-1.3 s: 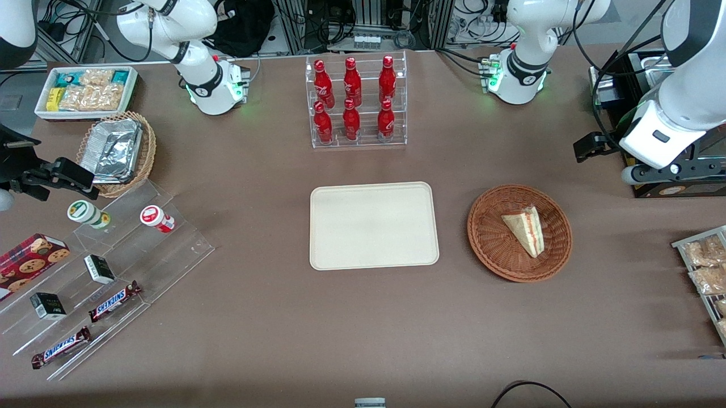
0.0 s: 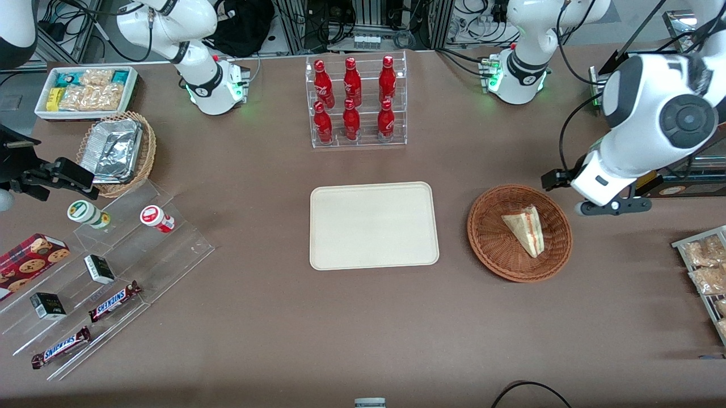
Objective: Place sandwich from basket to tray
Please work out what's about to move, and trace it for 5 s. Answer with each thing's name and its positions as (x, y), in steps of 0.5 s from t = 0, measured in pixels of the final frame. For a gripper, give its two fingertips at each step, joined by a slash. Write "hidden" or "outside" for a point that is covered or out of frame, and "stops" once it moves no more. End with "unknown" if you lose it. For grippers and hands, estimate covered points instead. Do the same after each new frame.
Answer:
triangular sandwich: (525, 230) (525, 230) (525, 230) (525, 230) (525, 230) (526, 234) (498, 231) (464, 226) (425, 224) (396, 226) (383, 227)
gripper: (549, 187)/(588, 183) (531, 205)/(565, 202) (524, 216)/(554, 206) (517, 221)/(543, 206) (515, 223)/(539, 207) (520, 224)/(531, 216) (524, 223)/(529, 220) (474, 205)/(479, 204) (418, 202)/(422, 201) (390, 206)/(394, 205) (378, 212)/(383, 211)

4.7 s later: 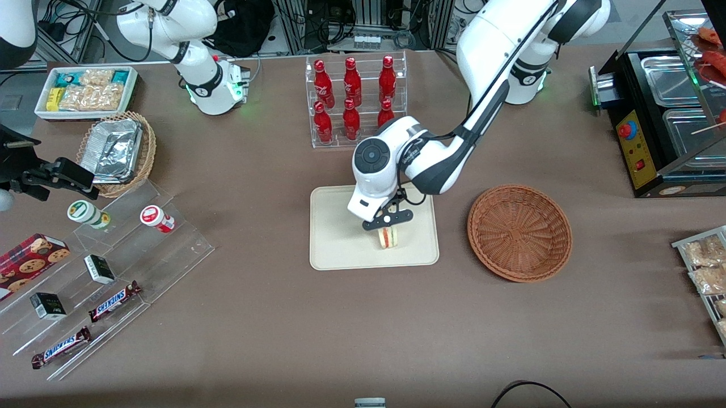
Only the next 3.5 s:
gripper: (382, 209)/(387, 208) (376, 213)/(381, 212) (362, 217)/(383, 212) (382, 211)/(415, 200) (443, 223)/(477, 211) (491, 214)/(528, 206) (542, 183)/(583, 180) (582, 153)/(628, 152)

